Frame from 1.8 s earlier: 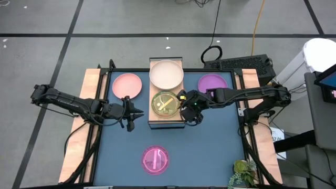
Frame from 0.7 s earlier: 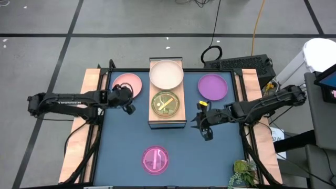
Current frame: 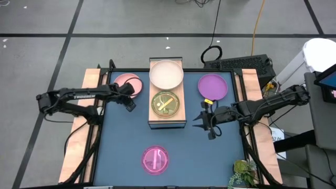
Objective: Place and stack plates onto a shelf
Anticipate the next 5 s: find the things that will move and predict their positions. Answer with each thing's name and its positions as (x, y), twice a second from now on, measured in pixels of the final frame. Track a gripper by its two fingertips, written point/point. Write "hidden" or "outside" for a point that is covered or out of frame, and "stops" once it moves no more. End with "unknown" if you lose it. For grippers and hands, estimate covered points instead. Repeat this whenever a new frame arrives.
light pink plate: (127, 86) (127, 86) (127, 86) (127, 85) (125, 84) (125, 77) (130, 71) (133, 67) (138, 64) (148, 61) (158, 55)
robot's left gripper: (128, 99)/(129, 101) (128, 94)/(131, 100) (128, 96)/(130, 101) (129, 98)/(129, 99) (129, 97)/(129, 97) (128, 92)/(128, 92) (131, 86)/(131, 87) (132, 83)/(132, 83) (134, 81)/(134, 81) (141, 76)/(140, 77) (149, 72)/(149, 73)

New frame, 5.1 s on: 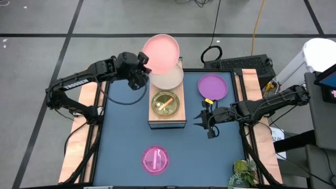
light pink plate: (160, 54) (169, 64) (167, 67) (166, 71) (166, 73) stops
robot's left gripper: (151, 71)/(151, 71) (158, 77)/(158, 78) (158, 82)/(158, 83) (158, 83)/(158, 84) (159, 82)/(158, 84) (160, 84)/(160, 87) (160, 83)/(160, 84) (160, 85)/(160, 85) (159, 83)/(159, 83) (158, 113)/(158, 113) (157, 128)/(157, 128)
robot's right gripper: (193, 123)/(192, 119) (193, 123)/(192, 119) (193, 123)/(192, 119) (193, 123)/(192, 119) (193, 123)/(192, 119) (193, 123)/(192, 119) (193, 123)/(193, 119) (193, 123)/(193, 119) (193, 123)/(193, 119) (190, 130)/(190, 126) (185, 150)/(184, 146)

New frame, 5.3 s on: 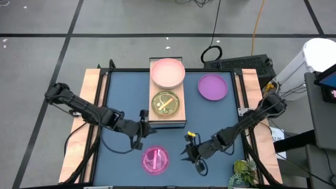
robot's left gripper: (157, 132)/(157, 132) (152, 137)/(152, 137) (150, 139)/(150, 139) stops
robot's right gripper: (181, 159)/(180, 155) (175, 167)/(173, 163) (172, 167)/(170, 162) (170, 166)/(168, 162) (169, 166)/(166, 163) (168, 161)/(165, 158) (167, 159)/(167, 158) (168, 160)/(168, 160) (173, 161)/(172, 161) (169, 158)/(167, 157) (166, 158)/(164, 158)

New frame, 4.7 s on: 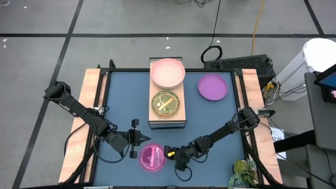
translucent pink plate: (153, 157) (153, 157) (152, 157) (153, 157) (155, 156) (159, 157) (161, 155) (165, 147) (165, 128) (165, 112) (165, 106)
robot's left gripper: (151, 139)/(151, 139) (151, 139)/(151, 139) (151, 139)/(151, 139) (151, 139)/(151, 139) (150, 140)/(150, 140) (151, 139)/(151, 139) (151, 137)/(151, 137) (150, 129)/(150, 129) (142, 118)/(142, 118) stops
robot's right gripper: (167, 158)/(165, 158) (166, 159)/(164, 158) (165, 158)/(165, 158) (166, 159)/(166, 159) (168, 161)/(168, 161) (172, 164)/(172, 164) (176, 162)/(176, 162) (179, 155)/(179, 155) (179, 138)/(179, 138) (176, 120)/(176, 120) (177, 111)/(177, 111)

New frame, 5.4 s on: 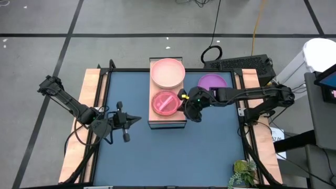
purple plate: (213, 87) (213, 87) (213, 87) (213, 87) (213, 87) (213, 87) (213, 87) (212, 90) (210, 91) (208, 92) (204, 95)
robot's left gripper: (141, 118)/(141, 118) (141, 118)/(141, 118) (141, 119)/(141, 119) (144, 122)/(144, 122) (145, 118)/(145, 118) (145, 116)/(145, 116) (145, 116)/(145, 116) (145, 116)/(145, 116) (146, 114)/(146, 114) (146, 112)/(146, 112) (150, 113)/(150, 116)
robot's right gripper: (176, 110)/(176, 110) (177, 111)/(176, 109) (185, 110)/(184, 107) (198, 102)/(199, 98) (205, 99)/(209, 95) (204, 100)/(207, 96) (206, 99)/(206, 98) (204, 101)/(204, 101) (205, 105)/(205, 105) (204, 107)/(204, 107) (203, 108)/(203, 108)

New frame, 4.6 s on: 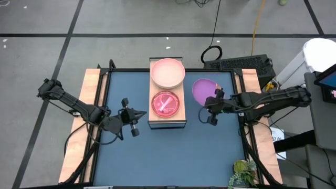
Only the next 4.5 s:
purple plate: (207, 92) (203, 95) (197, 102) (186, 112) (177, 119) (173, 123) (171, 123) (171, 115) (172, 100) (173, 85)
robot's left gripper: (147, 112)/(147, 113) (151, 113)/(152, 116) (157, 109)/(157, 112) (157, 109)/(156, 117) (159, 117)/(156, 125) (160, 125)/(157, 131) (158, 130)/(157, 132) (157, 132)/(157, 133) (158, 129)/(158, 129) (163, 108)/(163, 108)
robot's right gripper: (204, 107)/(204, 107) (201, 110)/(201, 110) (196, 117)/(196, 117) (191, 130)/(191, 130) (187, 136)/(187, 136) (187, 138)/(187, 138) (184, 137)/(183, 136) (183, 137)/(180, 130) (193, 124)/(192, 115) (193, 128)/(192, 121)

